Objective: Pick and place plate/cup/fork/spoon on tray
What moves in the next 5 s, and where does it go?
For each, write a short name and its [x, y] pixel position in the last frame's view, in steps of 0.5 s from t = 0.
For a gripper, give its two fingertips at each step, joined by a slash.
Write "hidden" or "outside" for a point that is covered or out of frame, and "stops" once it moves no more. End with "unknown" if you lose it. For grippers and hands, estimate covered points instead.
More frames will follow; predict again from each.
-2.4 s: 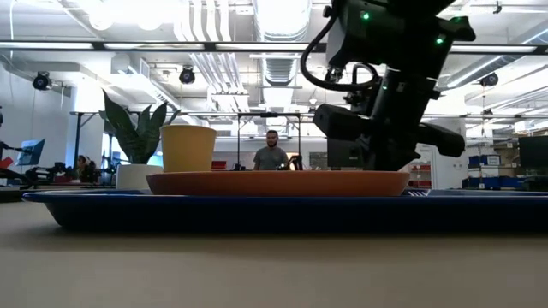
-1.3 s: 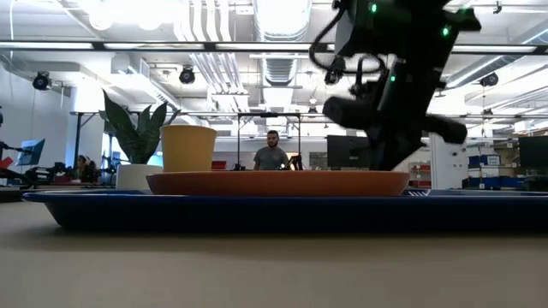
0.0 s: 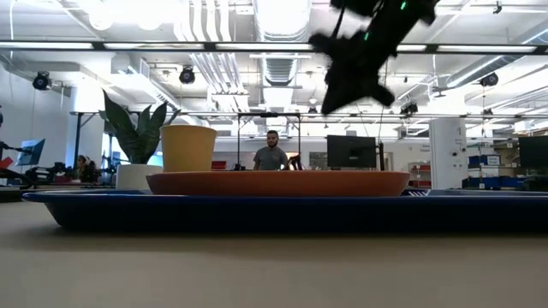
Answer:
blue tray: [304, 211] [304, 211] [304, 211] [304, 211] [304, 211] [304, 211] [300, 211] [281, 212] stops
orange plate: [277, 185] [277, 185] [277, 185] [277, 185] [277, 185] [277, 185] [273, 185] [252, 185] stops
yellow cup: [188, 159] [188, 159] [188, 159] [188, 159] [188, 159] [188, 159] [185, 159] [175, 159] stops
robot's right gripper: [321, 117]/[321, 117] [357, 9]/[357, 10] [356, 3]/[356, 3] [431, 73]/[431, 74] [475, 125]/[475, 125] [496, 171]/[497, 171] [513, 205]/[513, 205] [496, 205]/[496, 205] [474, 180]/[474, 180] [406, 50]/[406, 51] outside

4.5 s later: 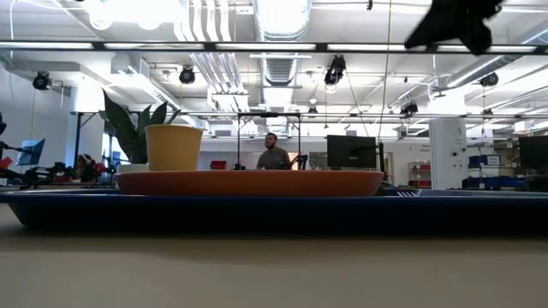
robot's left gripper: outside outside outside outside [99, 16]/outside [114, 45]/[85, 25] [117, 45]/[88, 27] [117, 46]/[89, 27] [117, 39]/[89, 22] stops
robot's right gripper: [406, 50]/[406, 51] outside outside outside outside [445, 16]/[445, 16] [452, 11]/[451, 11] outside outside [478, 8]/[478, 8] [472, 31]/[471, 31]

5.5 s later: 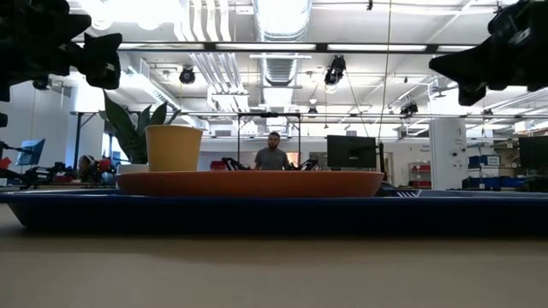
robot's left gripper: [118, 38]/[89, 23] [133, 38]/[112, 23] [158, 46]/[139, 29] [131, 33]/[100, 13] [133, 53]/[110, 36] [133, 66]/[111, 49] [132, 66]/[109, 48] [128, 61]/[103, 42] [128, 62]/[103, 44] [128, 61]/[103, 43] [128, 55]/[102, 38]
robot's right gripper: [433, 69]/[433, 69] [430, 66]/[430, 66] [428, 62]/[428, 62] [431, 67]/[430, 67] [422, 82]/[421, 82] [420, 100]/[420, 100] [431, 75]/[431, 75] [427, 98]/[427, 98] [428, 96]/[428, 96] [423, 82]/[423, 82] [423, 57]/[422, 57]

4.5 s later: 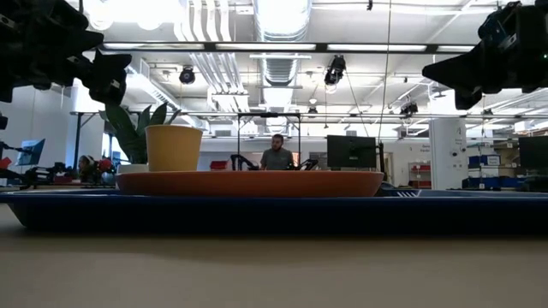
robot's left gripper: [128, 61]/[103, 43] [128, 55]/[102, 38] [144, 86]/[130, 71] [144, 97]/[135, 83] [125, 34]/[107, 16] [127, 43]/[108, 27] [135, 63]/[119, 49] [140, 74]/[125, 61] [138, 67]/[122, 54] [141, 73]/[128, 61] [141, 73]/[129, 61]
robot's right gripper: [423, 82]/[423, 82] [423, 57]/[422, 57] [419, 81]/[419, 81] [406, 91]/[406, 91] [404, 63]/[404, 63] [426, 70]/[426, 70] [427, 87]/[427, 87] [428, 88]/[428, 88] [440, 77]/[440, 78] [444, 81]/[443, 82] [443, 82]/[443, 82]

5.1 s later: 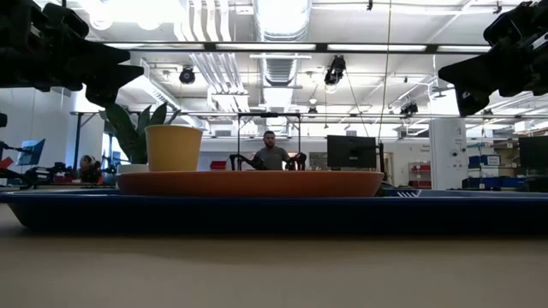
robot's right gripper: [443, 82]/[443, 82] [444, 83]/[443, 83] [444, 83]/[443, 83] [444, 83]/[443, 83] [444, 83]/[443, 83] [453, 78]/[453, 78] [546, 11]/[546, 11] stops

